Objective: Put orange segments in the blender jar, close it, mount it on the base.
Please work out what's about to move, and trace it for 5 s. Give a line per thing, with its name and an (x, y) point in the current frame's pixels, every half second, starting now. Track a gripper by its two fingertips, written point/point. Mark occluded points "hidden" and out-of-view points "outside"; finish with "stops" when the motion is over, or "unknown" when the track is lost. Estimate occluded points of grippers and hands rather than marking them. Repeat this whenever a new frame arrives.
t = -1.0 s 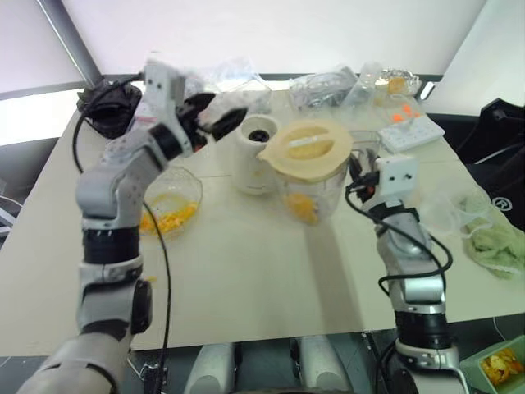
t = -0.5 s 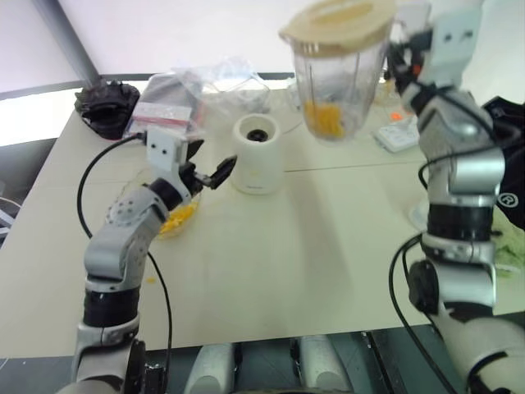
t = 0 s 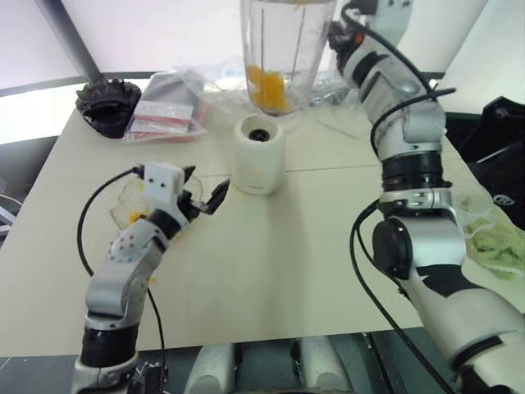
clear blender jar with beige lid and orange segments: (285, 36) (275, 49) (265, 63) (257, 70) (256, 75) (252, 80) (253, 82) (262, 82) (266, 83) (264, 85) (262, 84)
right gripper: (333, 19)/(346, 16) (320, 34)/(334, 31) (308, 50)/(321, 47) (300, 58)/(313, 56) (298, 65)/(310, 62) (294, 68)/(306, 65) (295, 70)/(307, 67) (304, 70)/(316, 68) (310, 74)/(322, 72) (306, 78)/(319, 75) (303, 93)/(320, 88)

